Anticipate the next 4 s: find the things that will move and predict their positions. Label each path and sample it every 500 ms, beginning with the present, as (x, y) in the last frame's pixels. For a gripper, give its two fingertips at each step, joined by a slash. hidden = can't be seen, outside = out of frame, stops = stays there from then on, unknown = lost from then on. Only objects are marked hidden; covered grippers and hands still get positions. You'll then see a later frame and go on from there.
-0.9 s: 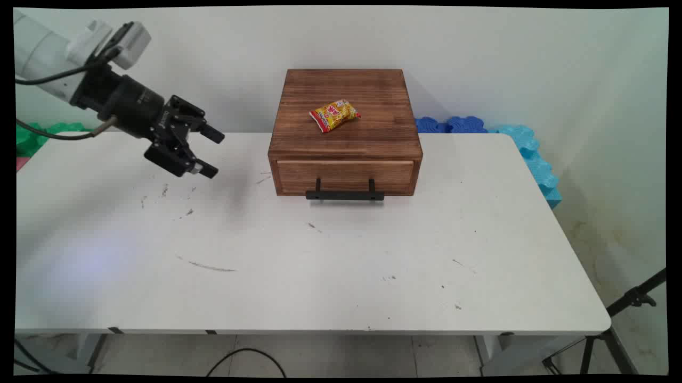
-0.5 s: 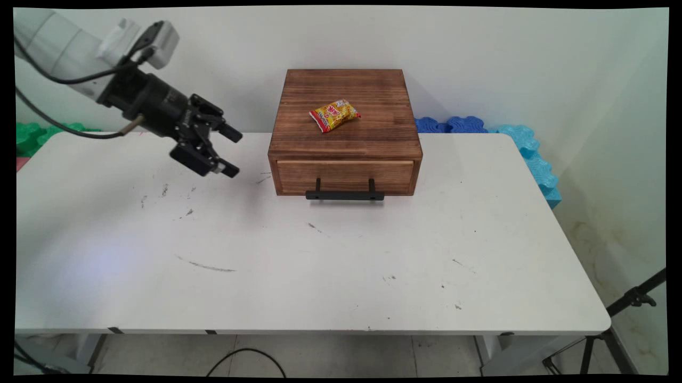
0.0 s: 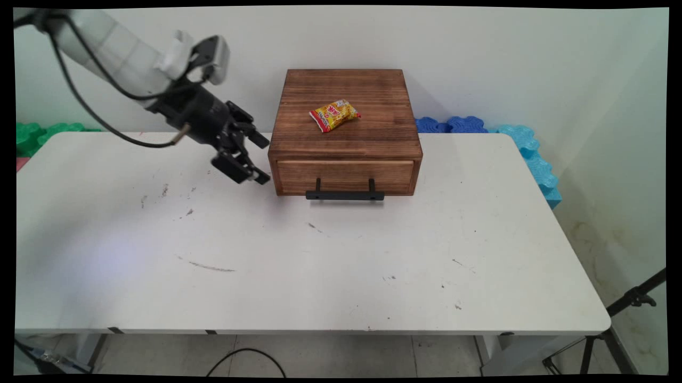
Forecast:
wooden drawer with black handle: (345, 177) (345, 177) (345, 177) (345, 177) (345, 177) (345, 179) (345, 187) (346, 199) (347, 212)
black robot gripper: (266, 144)/(266, 180) (299, 162)/(299, 198) (322, 171)/(324, 207) (335, 181)/(336, 216) (343, 189)/(345, 224) (348, 197)/(352, 233) (351, 214)/(355, 251) (347, 239)/(351, 279) (342, 267)/(345, 309)

